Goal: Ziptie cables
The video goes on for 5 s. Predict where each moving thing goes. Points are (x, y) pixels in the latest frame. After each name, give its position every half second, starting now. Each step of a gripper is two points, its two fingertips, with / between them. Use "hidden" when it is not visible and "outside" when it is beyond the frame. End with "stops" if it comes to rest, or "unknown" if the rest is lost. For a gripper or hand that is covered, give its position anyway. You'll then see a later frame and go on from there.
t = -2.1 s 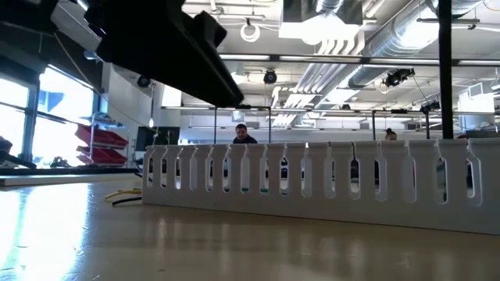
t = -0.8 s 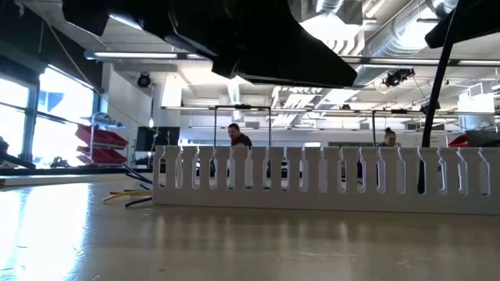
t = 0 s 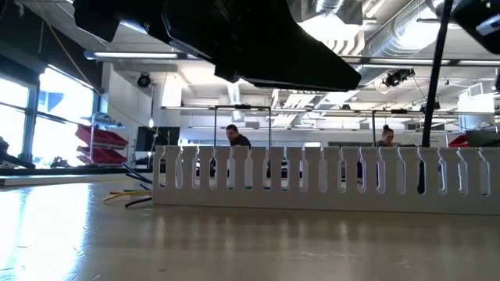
thick black cable: (427, 129) (427, 129) (435, 137) (445, 136) (431, 134) (440, 143) (448, 148) (447, 142) (443, 139) (451, 139) (457, 135)
robot's left gripper: (353, 83)/(358, 80) (372, 93)/(380, 90) (384, 105)/(393, 102) (380, 106)/(390, 105) (368, 108)/(378, 108) (370, 115)/(380, 116) (425, 119)/(440, 123) (430, 139)/(444, 144) (453, 116)/(463, 118) (470, 119)/(470, 119) (466, 130)/(466, 130)
robot's right gripper: outside (441, 43)/(420, 53) (453, 102)/(425, 106) (433, 107)/(432, 107) (421, 94)/(421, 94) (437, 126)/(437, 127) (461, 132)/(461, 132) (448, 98)/(448, 98) (439, 88)/(439, 88) (439, 88)/(439, 88) outside

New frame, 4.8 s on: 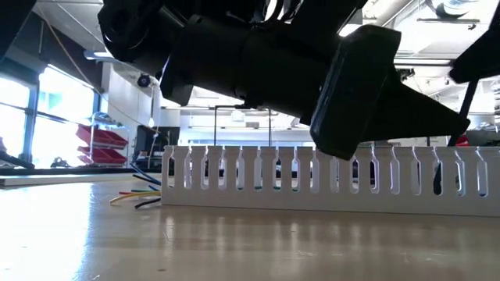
thick black cable: (454, 139) (461, 129) (461, 129) (461, 129) (461, 130) (460, 132) (473, 136) (479, 139) (479, 141) (472, 142) (471, 146)
robot's left gripper: (469, 124)/(469, 124) (467, 134)/(467, 134) (467, 137)/(467, 137) (467, 137)/(467, 137) (466, 138)/(466, 138) (466, 139)/(466, 139) (476, 150)/(476, 150) (485, 155)/(485, 155) (482, 157)/(482, 157) (461, 135)/(473, 142) (459, 138)/(473, 151)
robot's right gripper: (457, 72)/(454, 77) outside outside outside outside outside outside outside outside outside outside

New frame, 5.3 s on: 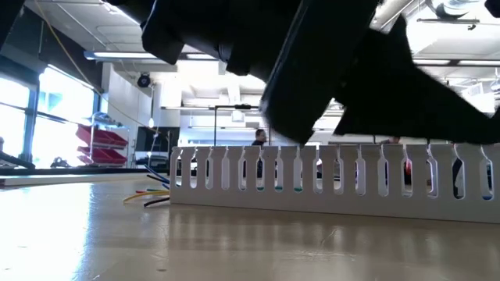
thick black cable: (470, 148) (475, 141) (467, 138) (473, 145) (474, 154) (471, 160) (477, 141) (468, 137) (459, 137) (450, 136) (453, 136)
robot's left gripper: (481, 123)/(498, 131) outside (480, 100)/outside (497, 91)/outside outside outside (467, 163)/(467, 163) (470, 156)/(470, 156) (401, 134)/(414, 130) (436, 115)/(439, 114) (451, 125)/(451, 125)
robot's right gripper: (498, 4)/(498, 4) outside outside outside outside outside outside outside outside stops

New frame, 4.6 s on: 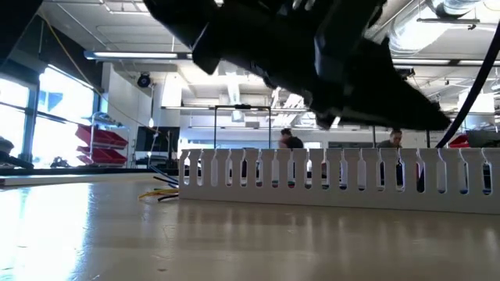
grey slotted cable duct: (345, 178) (345, 178) (345, 178) (346, 178) (346, 177) (348, 177) (351, 177) (353, 177) (355, 176) stops
thick black cable: (448, 136) (454, 136) (460, 137) (452, 141) (441, 146) (434, 145) (432, 146) (430, 148) stops
bundle of coloured wires: (308, 186) (308, 186) (308, 186) (310, 185) (312, 183) (316, 183) (320, 183) (323, 182) (327, 182) stops
robot's left gripper: (449, 121)/(449, 121) (446, 129)/(446, 129) (450, 147)/(450, 147) (428, 162)/(429, 162) (420, 161)/(420, 161) (433, 135)/(433, 135) (419, 168)/(419, 168) (408, 180)/(408, 180) (394, 197)/(394, 197) (396, 210)/(396, 210) (390, 216)/(390, 216)

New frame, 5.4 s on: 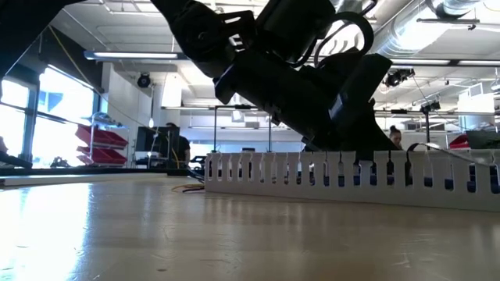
grey slotted cable duct: (359, 176) (358, 177) (360, 178) (362, 179) (365, 179) (366, 180) (327, 180) stops
thick black cable: (427, 145) (419, 150) (412, 155) (405, 159) (398, 164) (383, 137) (432, 131) stops
bundle of coloured wires: (332, 181) (329, 182) (326, 183) (324, 185) (322, 186) (320, 186) (273, 190) stops
robot's left gripper: (389, 221)/(389, 221) (398, 170)/(398, 170) (386, 198)/(386, 198) (390, 163)/(390, 163) (316, 105)/(317, 104) (246, 162)/(247, 162) (247, 101)/(247, 94) (127, 106)/(137, 109) (101, 170)/(116, 173) (159, 178)/(162, 174) (156, 153)/(160, 153)

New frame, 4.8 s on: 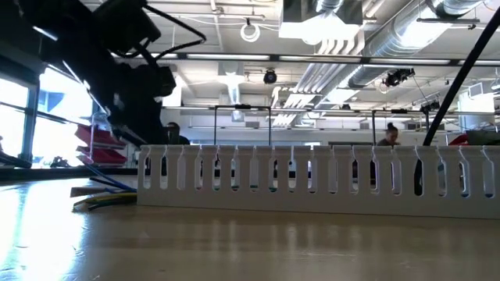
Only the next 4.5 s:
long grey duct cover: (203, 186) hidden hidden hidden hidden hidden hidden hidden (332, 136) (326, 107)
robot's left gripper: (170, 159)/(173, 157) (157, 178)/(157, 178) (270, 144)/(270, 144) (181, 128)/(181, 128) (170, 143)/(170, 143) (180, 143)/(180, 143) (179, 156)/(179, 156) (191, 145)/(191, 145) (209, 102)/(209, 102) (208, 53)/(208, 53)
robot's right gripper: outside outside/(441, 0) outside/(402, 12) (301, 160)/(286, 153) (282, 181)/(272, 169) (242, 157)/(236, 153) (246, 207)/(238, 196) (244, 210)/(244, 203) (278, 163)/(278, 162) (277, 85)/(278, 97)

